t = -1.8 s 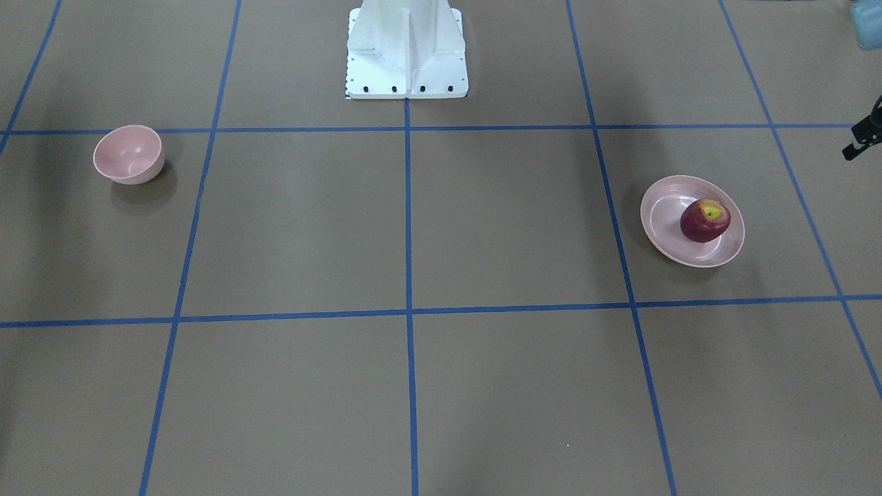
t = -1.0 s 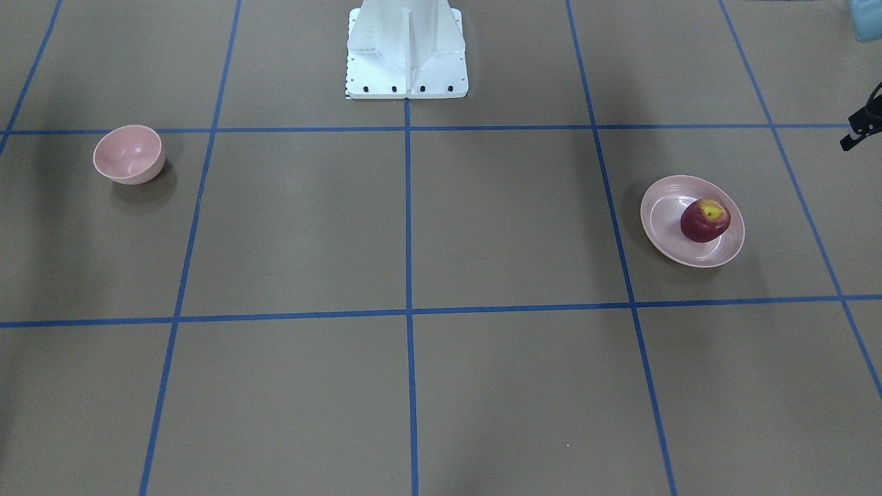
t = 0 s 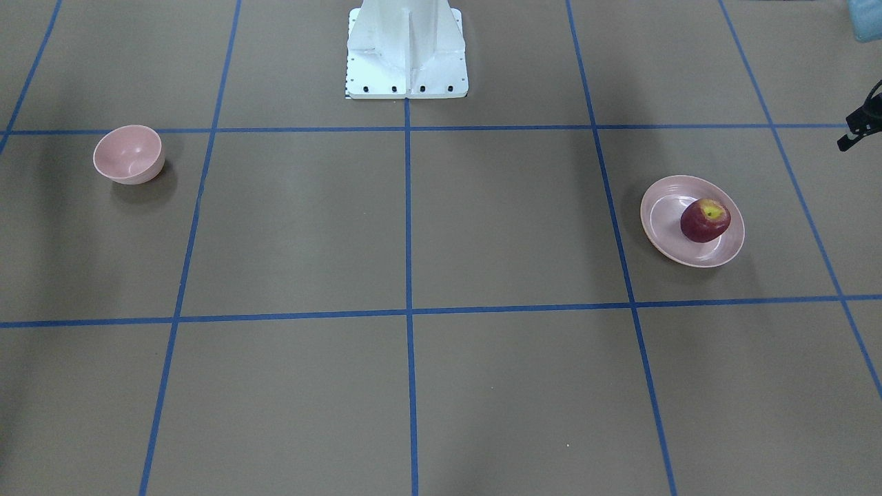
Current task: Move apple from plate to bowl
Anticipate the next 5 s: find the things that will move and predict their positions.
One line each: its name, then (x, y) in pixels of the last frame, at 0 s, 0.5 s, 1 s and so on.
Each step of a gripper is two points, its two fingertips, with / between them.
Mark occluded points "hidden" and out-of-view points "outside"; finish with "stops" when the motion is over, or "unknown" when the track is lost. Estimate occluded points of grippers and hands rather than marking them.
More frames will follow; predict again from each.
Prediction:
small pink bowl: (130, 154) (130, 154) (130, 154) (130, 154) (130, 154) (140, 159) (153, 165) (216, 194) (332, 246) (374, 262) (396, 269)
robot's left gripper: outside/(842, 148) outside/(842, 149) outside/(842, 150) outside/(843, 150) outside/(843, 151) outside/(843, 151) outside/(843, 151) (876, 182)/(825, 172) (792, 212)/(742, 208) (764, 220)/(714, 214) (743, 218)/(695, 213)
robot's right gripper: outside outside (92, 167)/(43, 178) (109, 145)/(62, 160) (124, 162)/(80, 176) (122, 170)/(100, 177) (119, 171)/(117, 171) (187, 213)/(185, 213) (298, 252)/(296, 252) (372, 291)/(370, 291) (384, 292)/(382, 292)

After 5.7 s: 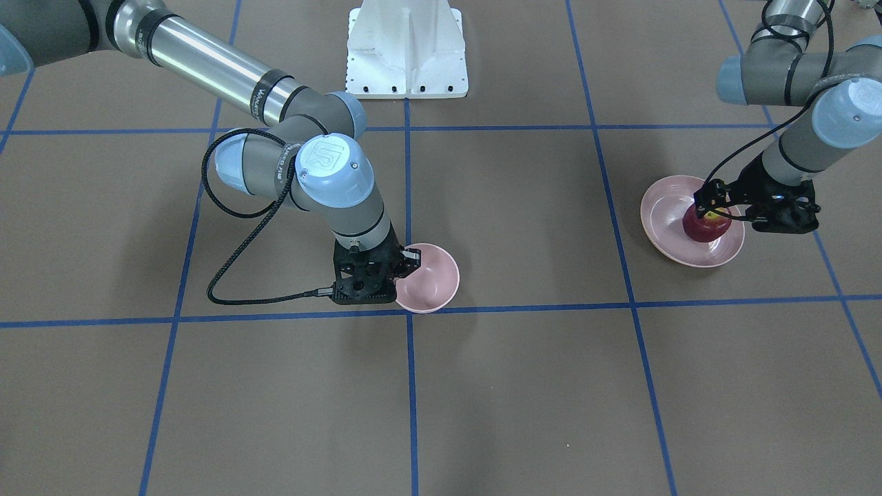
red apple: (706, 220) (710, 220) (713, 221) (713, 221) (708, 220) (688, 215) (607, 218) (488, 235) (440, 261) (430, 272) (420, 283)
robot's left gripper: (744, 215)/(698, 212) (732, 216)/(686, 211) (745, 222)/(698, 219) (744, 222)/(697, 219) (740, 220)/(694, 217) (722, 214)/(684, 211) (650, 209)/(607, 207) (510, 223)/(466, 225) (447, 271)/(403, 273) (439, 275)/(395, 277) (478, 259)/(426, 259)
robot's right gripper: (392, 283)/(390, 283) (392, 284)/(390, 284) (392, 285)/(382, 285) (394, 282)/(346, 283) (312, 277)/(260, 279) (279, 279)/(227, 281) (177, 277)/(125, 282) (50, 275)/outside (21, 278)/outside stops

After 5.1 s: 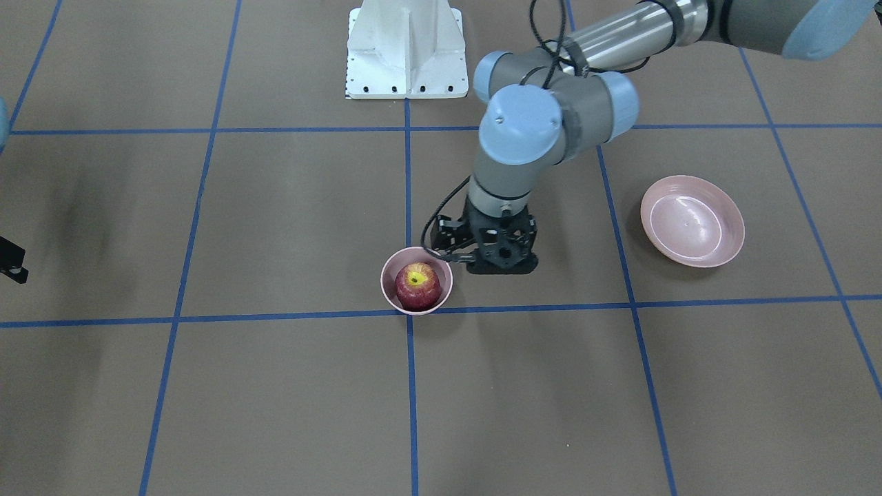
robot's left gripper: (504, 253)/(452, 251) (699, 214)/(644, 203) (846, 189)/(791, 178) (864, 185)/(810, 176) (874, 190)/(821, 182) outside/(835, 192) outside/(857, 194) stops
robot's right gripper: (22, 279)/outside (23, 277)/outside (15, 276)/outside outside outside outside outside outside stops

